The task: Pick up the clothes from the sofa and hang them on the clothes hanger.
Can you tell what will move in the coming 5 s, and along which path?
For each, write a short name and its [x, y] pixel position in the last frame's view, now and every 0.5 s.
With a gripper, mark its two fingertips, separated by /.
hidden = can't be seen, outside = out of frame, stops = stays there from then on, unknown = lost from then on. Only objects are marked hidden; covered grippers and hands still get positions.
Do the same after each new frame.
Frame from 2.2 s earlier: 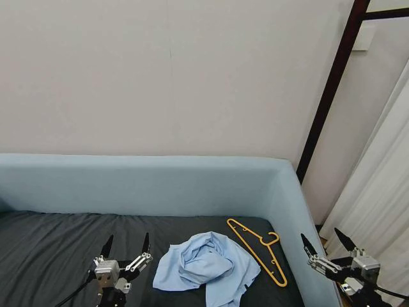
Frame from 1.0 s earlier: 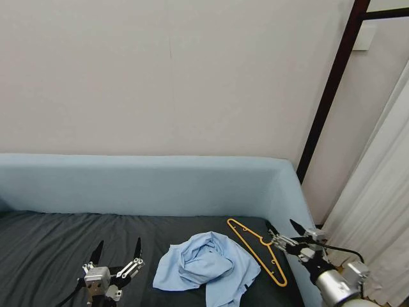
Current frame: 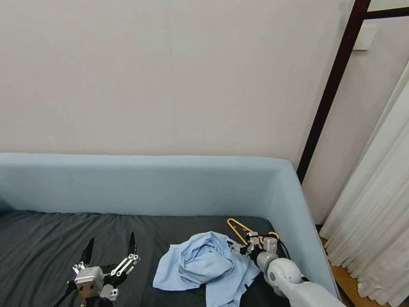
light blue shirt: [207, 267] [207, 267] [207, 267] [208, 263] [220, 242] [234, 200] [242, 194] [237, 206] [230, 228] [225, 249] [222, 259]
robot's left gripper: [93, 240]/[129, 234] [96, 242]/[131, 236] [97, 243]/[131, 237] [98, 243]/[132, 237] [99, 242]/[133, 236] [100, 241]/[133, 235] [99, 240]/[133, 235] [98, 241]/[132, 235] [98, 243]/[132, 238] [102, 241]/[135, 235] [102, 243]/[135, 237]
robot's right gripper: [246, 239]/[229, 239] [244, 247]/[229, 250] [236, 249]/[231, 251] [231, 238]/[231, 238] [234, 172]/[234, 172] [250, 106]/[250, 106] [251, 109]/[251, 109] [240, 118]/[240, 118] [206, 223]/[206, 224] [201, 294]/[201, 294] outside

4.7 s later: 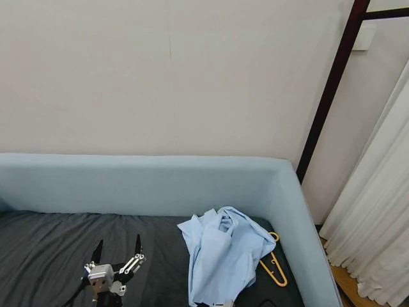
light blue shirt: [224, 256] [220, 261] [220, 262] [220, 262] [220, 262] [220, 262] [220, 262] [220, 262] [220, 262] [221, 266] [220, 269]
robot's right gripper: [194, 304]/[194, 305] outside outside [235, 243]/[218, 250] [267, 246]/[247, 247] [264, 260]/[253, 260] [269, 261]/[257, 260] [268, 264]/[259, 263] [260, 266]/[260, 266] [252, 301]/[252, 301] outside

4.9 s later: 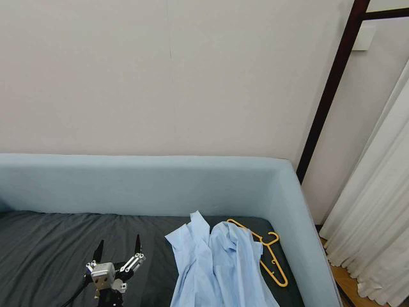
light blue shirt: [220, 269] [220, 269] [220, 269] [220, 269] [220, 269] [220, 269] [221, 265] [225, 266] [231, 270] [235, 272] [235, 272]
robot's left gripper: [104, 242]/[135, 236] [103, 242]/[135, 236] [105, 242]/[137, 237] [100, 247]/[133, 241] [100, 248]/[133, 241] [98, 249]/[131, 242] [102, 247]/[135, 241] [106, 244]/[138, 237] [105, 245]/[138, 238] [109, 242]/[141, 237] [109, 241]/[140, 236]
robot's right gripper: outside outside [252, 265]/[239, 268] [255, 229]/[238, 230] [258, 241]/[246, 241] [251, 243]/[248, 244] [248, 224]/[248, 224] [246, 163]/[246, 163] [246, 222]/[246, 222] [257, 306]/[256, 306] outside

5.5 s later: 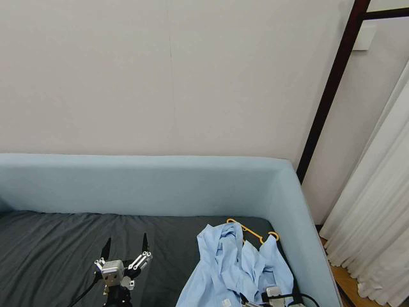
light blue shirt: [235, 272] [235, 272] [235, 272] [235, 272] [235, 267] [236, 261] [241, 255] [243, 254] [246, 254] stops
robot's left gripper: [111, 240]/[142, 235] [110, 240]/[141, 236] [112, 239]/[143, 234] [111, 240]/[142, 235] [114, 242]/[144, 238] [125, 244]/[152, 243] [138, 238]/[161, 241] [159, 233]/[178, 238] [196, 252]/[211, 256] [206, 263]/[220, 265] [210, 267]/[220, 269]
robot's right gripper: [265, 291]/[242, 295] [264, 294]/[239, 291] [260, 295]/[244, 293] [252, 293]/[250, 293] [251, 238]/[251, 238] [251, 202]/[251, 202] [267, 181]/[267, 181] [266, 180]/[266, 181] [267, 182]/[267, 182] [270, 179]/[270, 179] [271, 178]/[271, 178]

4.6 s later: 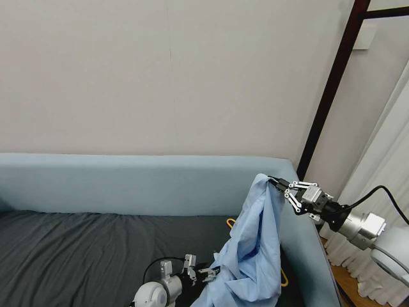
light blue shirt: [248, 254] [249, 253] [249, 250] [242, 252] [233, 256] [224, 260] stops
robot's left gripper: [207, 264]/[221, 266] [211, 267]/[219, 268] [214, 265]/[215, 266] [192, 218]/[192, 218] [180, 176]/[180, 176] [190, 306]/[190, 306] [180, 304]/outside [185, 260]/[199, 273] [195, 260]/[209, 269] [193, 258]/[205, 265] [199, 256]/[211, 261]
robot's right gripper: [270, 179]/[270, 179] [272, 177]/[272, 177] [275, 174]/[275, 174] [286, 164]/[286, 164] [293, 144]/[292, 144] [249, 213]/[249, 213] [253, 211]/[253, 211] [252, 207]/[252, 207] stops

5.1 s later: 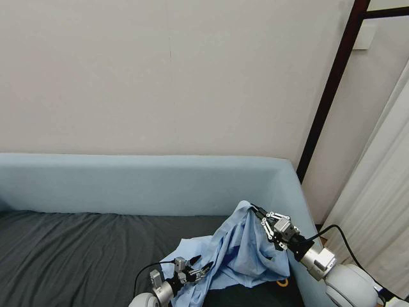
light blue shirt: [222, 258] [222, 258] [222, 258] [222, 258] [222, 258] [222, 257] [224, 251] [221, 221] [204, 208] [193, 192] [194, 165]
robot's left gripper: [200, 257]/[211, 262] [203, 258]/[207, 260] [203, 259]/[209, 262] [200, 259]/[209, 264] [201, 258]/[208, 263] [203, 258]/[204, 259] [196, 244]/[196, 244] [174, 169]/[174, 169] [140, 111]/[140, 111] [125, 107]/[126, 107] outside
robot's right gripper: [252, 207]/[252, 207] [252, 207]/[252, 207] [252, 206]/[252, 207] [253, 206]/[253, 206] [253, 205]/[253, 206] [253, 206]/[253, 206] [255, 204]/[254, 204] [275, 165]/[275, 165] [287, 137]/[286, 137] [280, 159]/[279, 159] [340, 52]/[340, 52]

